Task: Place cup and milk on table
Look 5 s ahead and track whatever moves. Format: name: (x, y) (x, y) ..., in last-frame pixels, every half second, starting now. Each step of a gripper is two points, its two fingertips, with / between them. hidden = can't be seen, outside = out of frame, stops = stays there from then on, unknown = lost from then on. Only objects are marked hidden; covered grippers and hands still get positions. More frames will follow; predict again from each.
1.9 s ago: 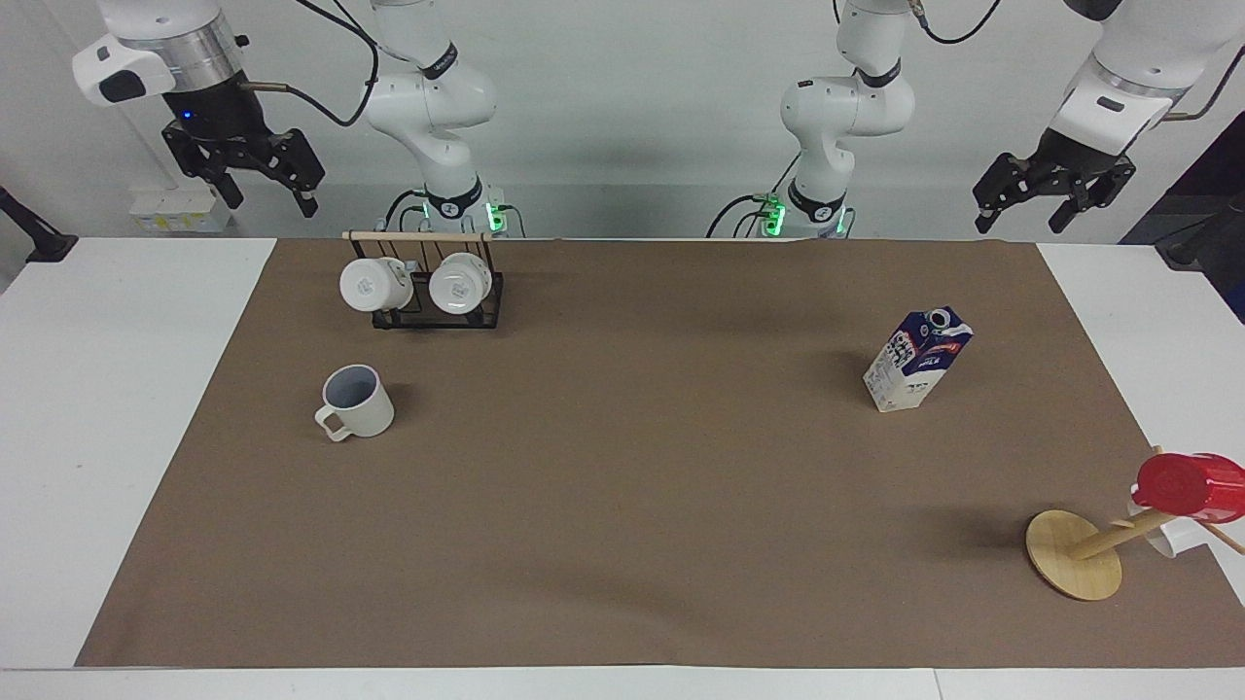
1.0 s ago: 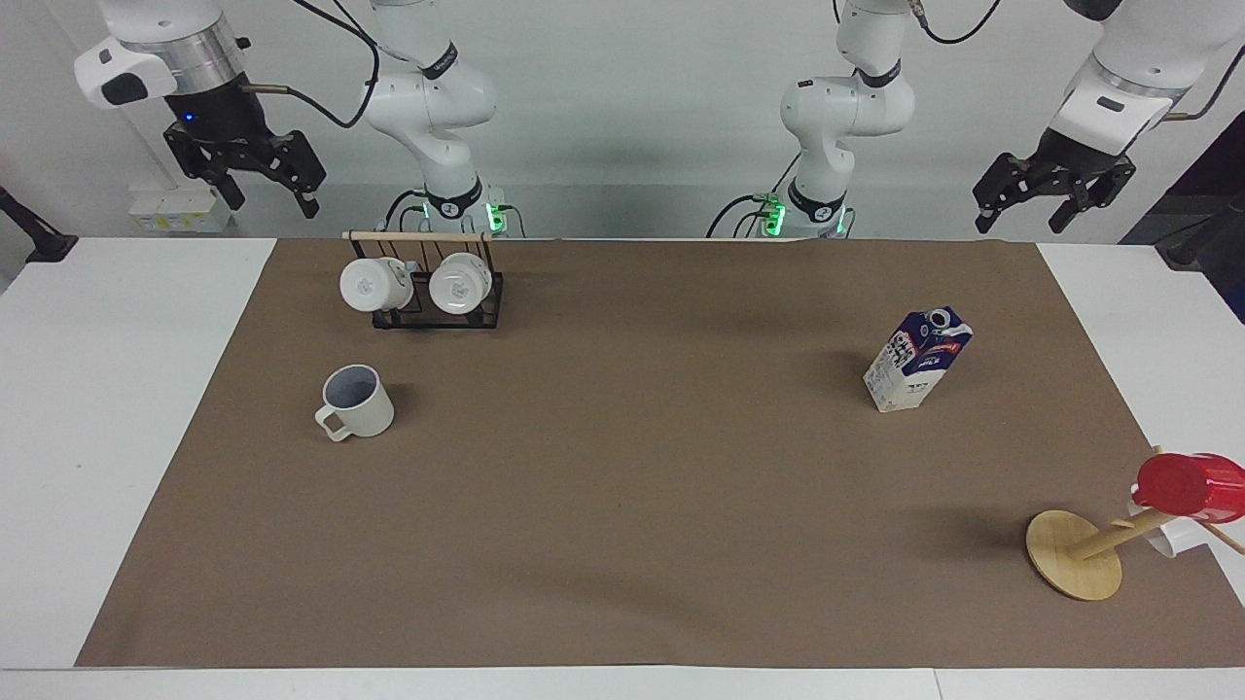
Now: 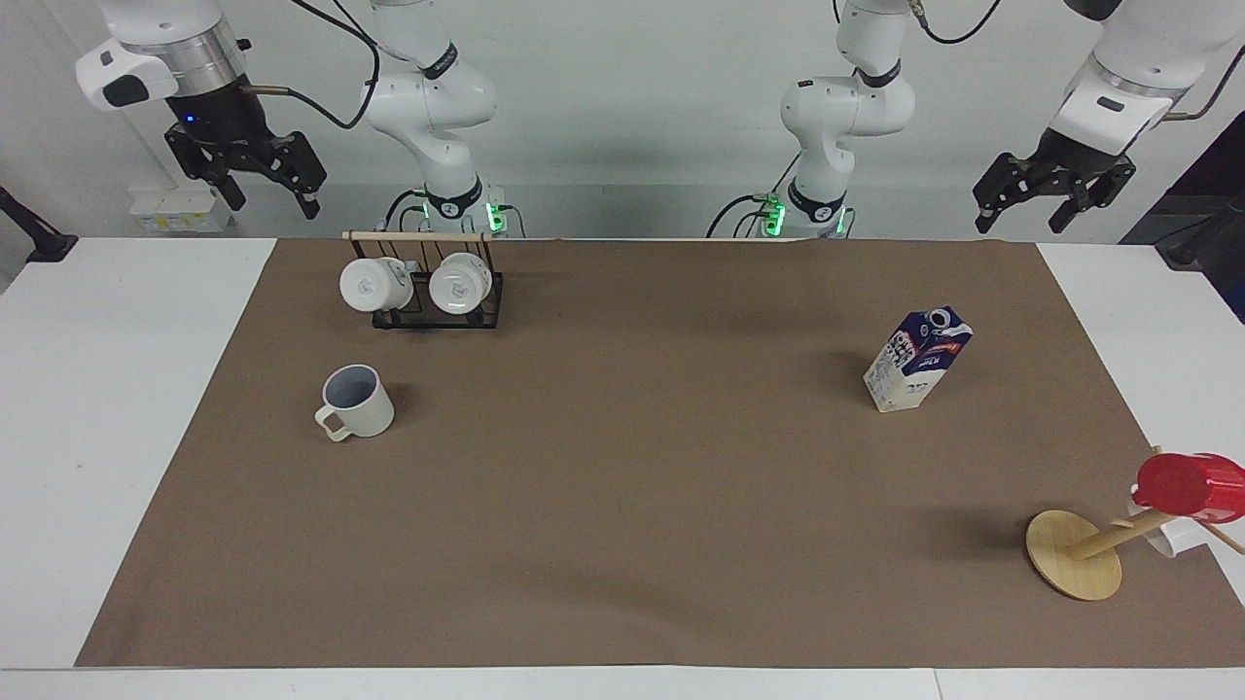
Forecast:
white mug with dark interior: (356, 401) (356, 401) (356, 401) (356, 401) (356, 401) (356, 401) (356, 401) (356, 401) (356, 401) (367, 401) (383, 397)
robot's left gripper: (987, 227)/(1054, 226) (987, 227)/(1055, 226) (989, 226)/(1057, 225) (988, 226)/(1055, 224) (982, 226)/(1050, 225) (958, 251)/(1021, 250) (933, 304)/(992, 303) (912, 320)/(970, 321) (907, 333)/(964, 334) stops
robot's right gripper: (240, 206)/(309, 214) (240, 206)/(310, 213) (246, 211)/(314, 218) (272, 270)/(336, 277) (298, 323)/(357, 329) (293, 352)/(349, 355) (305, 380)/(360, 383) (308, 397)/(362, 398) (327, 401)/(359, 402) (341, 400)/(344, 400) (354, 396)/(356, 396)

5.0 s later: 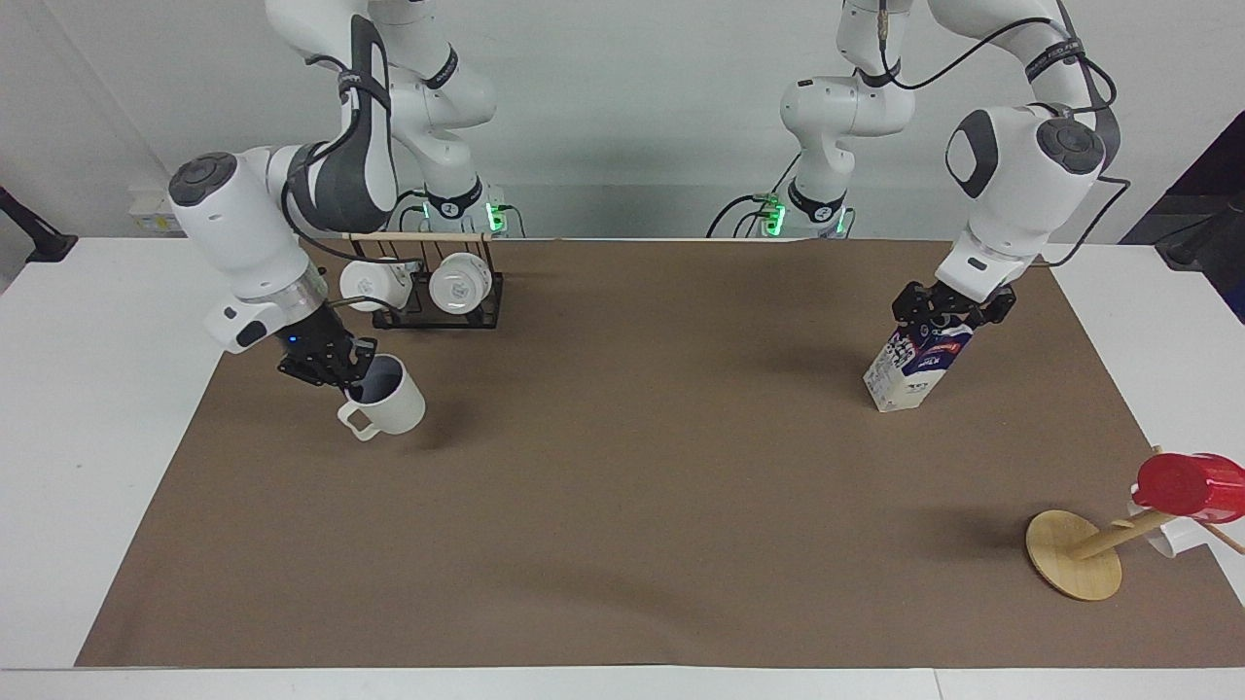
white mug with dark interior: (383, 397) (425, 395) (449, 395) (467, 397) (559, 401) (631, 402) (656, 402) stops
blue and white milk carton: (916, 360) (915, 360) (914, 361) (915, 362) (916, 363) (916, 364) (916, 364) (916, 364) (913, 360) (883, 354) (860, 350)
robot's left gripper: (906, 334)/(962, 334) (909, 336)/(956, 336) (917, 339)/(945, 339) (918, 340)/(945, 340) (919, 340)/(946, 340) (919, 340)/(946, 341) (919, 341)/(946, 341) (918, 341)/(945, 341) (916, 339)/(943, 339) (885, 330)/(909, 328) (789, 314)/(812, 311)
robot's right gripper: (354, 396)/(356, 396) (419, 396)/(422, 395) (421, 396)/(425, 396) (434, 395)/(437, 394) (552, 398)/(555, 398) (623, 399)/(626, 399) (631, 399)/(633, 398) (622, 398)/(635, 398) (603, 393)/(648, 392) (540, 360)/(600, 363) (450, 349)/(514, 350)

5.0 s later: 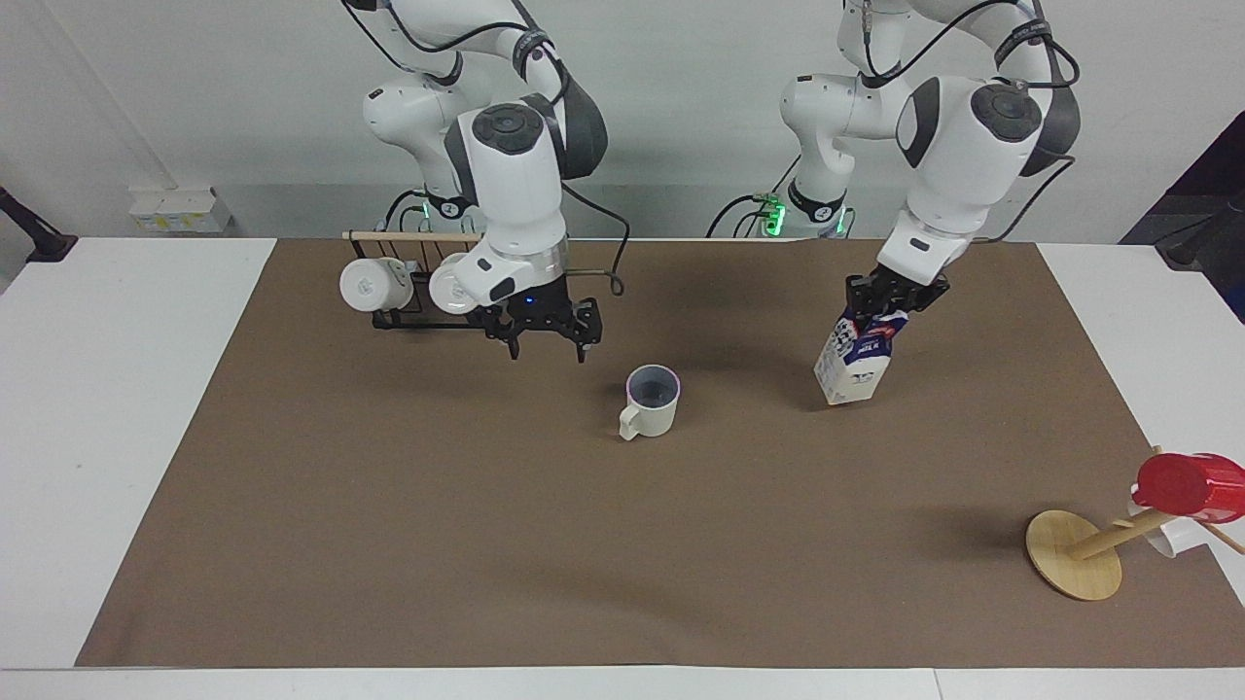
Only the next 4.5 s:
blue and white milk carton: (860, 350) (769, 345) (741, 362) (725, 373) stops
robot's left gripper: (789, 314)/(812, 311) (746, 329)/(769, 328) (724, 348)/(747, 346) (721, 352)/(744, 350) (705, 346)/(758, 343) (736, 275)/(796, 271) (854, 237)/(916, 238) (931, 238)/(996, 242) (940, 236)/(1007, 240) (954, 236)/(1020, 239)
robot's right gripper: (450, 349)/(514, 350) (348, 298)/(414, 300) (264, 238)/(329, 243) (268, 219)/(335, 222) stops

